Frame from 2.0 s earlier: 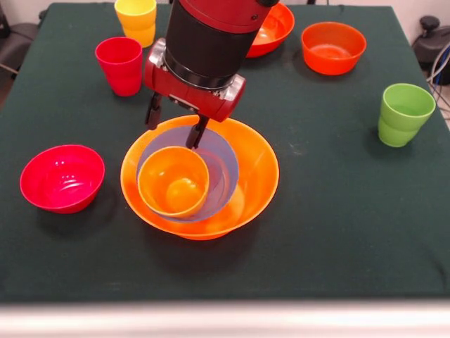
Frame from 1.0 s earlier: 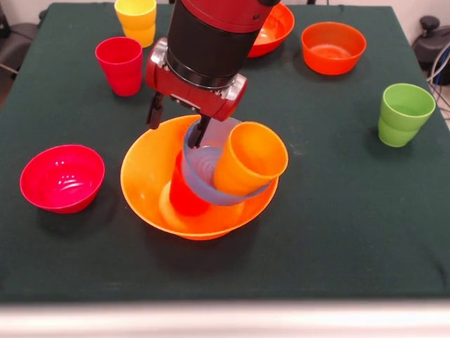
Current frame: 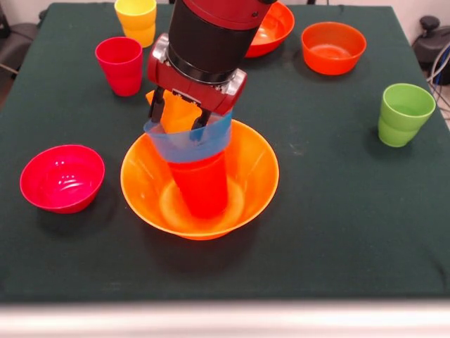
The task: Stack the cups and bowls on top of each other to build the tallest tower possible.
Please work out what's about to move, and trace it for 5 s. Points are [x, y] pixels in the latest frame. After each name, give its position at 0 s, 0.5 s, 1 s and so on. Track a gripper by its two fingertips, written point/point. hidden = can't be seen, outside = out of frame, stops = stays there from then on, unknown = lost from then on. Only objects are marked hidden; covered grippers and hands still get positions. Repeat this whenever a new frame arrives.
orange cup: [179, 113] [207, 112] [232, 120] [240, 126] [253, 134] [259, 148] [238, 156] [221, 167] [226, 163] [223, 149] [187, 124]
translucent blue bowl: [190, 133] [207, 133] [221, 138] [225, 142] [233, 150] [233, 158] [210, 158] [196, 161] [199, 160] [197, 154] [164, 144]
red-orange cup: [200, 178] [201, 178] [201, 179] [202, 182] [201, 183] [197, 183] [178, 184] [169, 186] [169, 185] [172, 184] [171, 191]
gripper: [191, 140]/[162, 126] [190, 140]/[161, 126] [191, 139]/[162, 125] [194, 150]/[165, 136] [197, 158]/[167, 145] [197, 158]/[167, 145] [173, 153]/[144, 139] [159, 150]/[130, 135] [162, 150]/[133, 135] [165, 148]/[136, 133] [132, 137]/[109, 126]

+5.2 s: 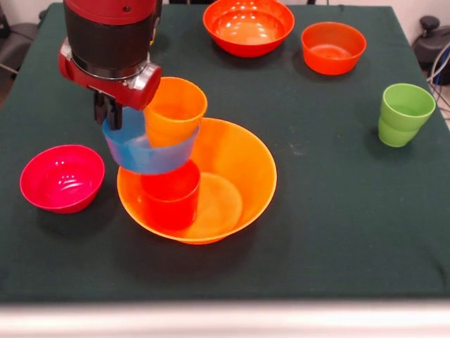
orange cup: [173, 114] [158, 113] [164, 114] [178, 118] [190, 123] [190, 129] [187, 133] [183, 136] [180, 138] [180, 139] [182, 141]
translucent blue bowl: [151, 139] [153, 137] [158, 139] [171, 143] [184, 148] [183, 155] [179, 161] [174, 165] [170, 167] stops
gripper: [117, 131]/[113, 129] [111, 126]/[111, 126] [115, 128]/[115, 128] [128, 133]/[128, 133] [141, 139]/[141, 139] [140, 145]/[140, 145] [136, 152]/[136, 152] [133, 155]/[133, 155] [127, 155]/[127, 155] [128, 156]/[124, 154] [139, 161]/[108, 149]

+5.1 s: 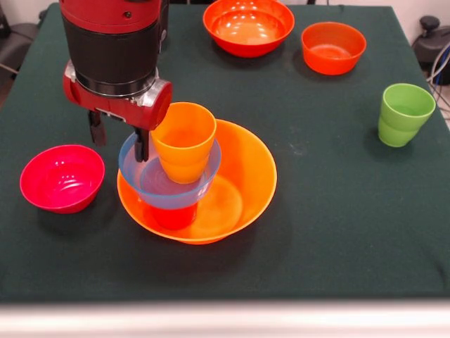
gripper: [139, 161]/[109, 149] [137, 158]/[106, 146] [130, 134]/[97, 123] [127, 111]/[92, 100] [130, 98]/[95, 86] [121, 102]/[87, 90] [105, 115]/[74, 104] [96, 137]/[65, 126] [103, 152]/[73, 145] [106, 167]/[77, 161] [105, 175]/[76, 169]

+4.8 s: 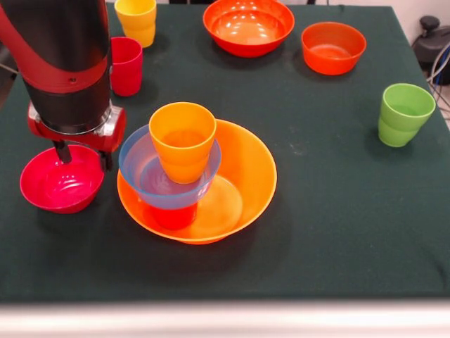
pink bowl: [63, 179] [62, 177] [70, 168] [71, 166] [66, 163] [60, 167] stops
gripper: [106, 170]/[77, 164] [105, 176]/[76, 170] [100, 188]/[71, 182] [98, 194]/[68, 188] [95, 194]/[66, 188] [88, 204]/[58, 197] [71, 210]/[39, 202] [62, 212]/[30, 204] [58, 198]/[25, 189] [59, 180]/[28, 171] [68, 177]/[40, 166]

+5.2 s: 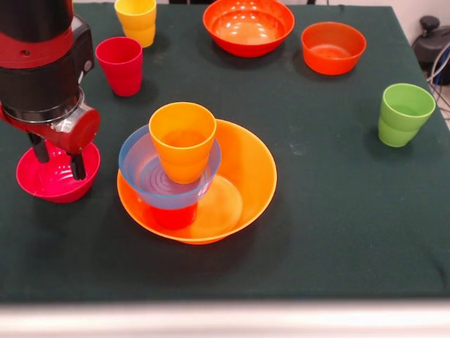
orange cup: [183, 142] [183, 142] [183, 142] [180, 141] [169, 139] [176, 139] stops
translucent blue bowl: [170, 166] [170, 166] [170, 166] [168, 166] [161, 165] [173, 163] stops
pink bowl: [58, 169] [58, 169] [58, 169] [58, 169] [58, 169] [57, 169] [43, 171] [30, 173] [29, 157] [29, 125] [25, 101]
gripper: [77, 179]/[50, 166] [83, 179]/[57, 166] [87, 181]/[62, 168] [102, 190]/[79, 177] [110, 194]/[87, 183] [100, 200]/[77, 188] [77, 194]/[75, 193] [64, 194]/[64, 194] [65, 180]/[65, 180] [68, 145]/[68, 145] [65, 125]/[65, 125]

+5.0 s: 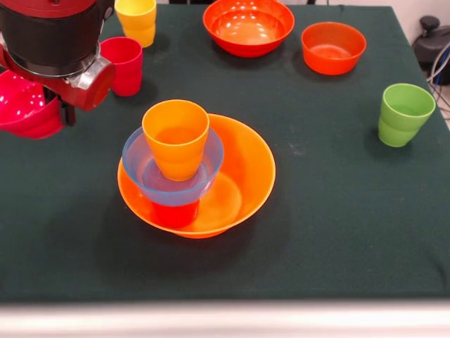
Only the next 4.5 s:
pink bowl: [25, 101] [27, 96] [38, 87] [46, 69] [48, 53] [49, 44] [81, 49] [110, 51] [114, 53] [122, 56]
gripper: [65, 125]/[65, 125] [66, 120]/[66, 120] [76, 114]/[76, 114] [89, 97]/[89, 97] [93, 80]/[93, 80] [95, 73]/[95, 73] [126, 77]/[126, 77] [154, 80]/[154, 80] [158, 80]/[158, 80] [164, 83]/[164, 83]

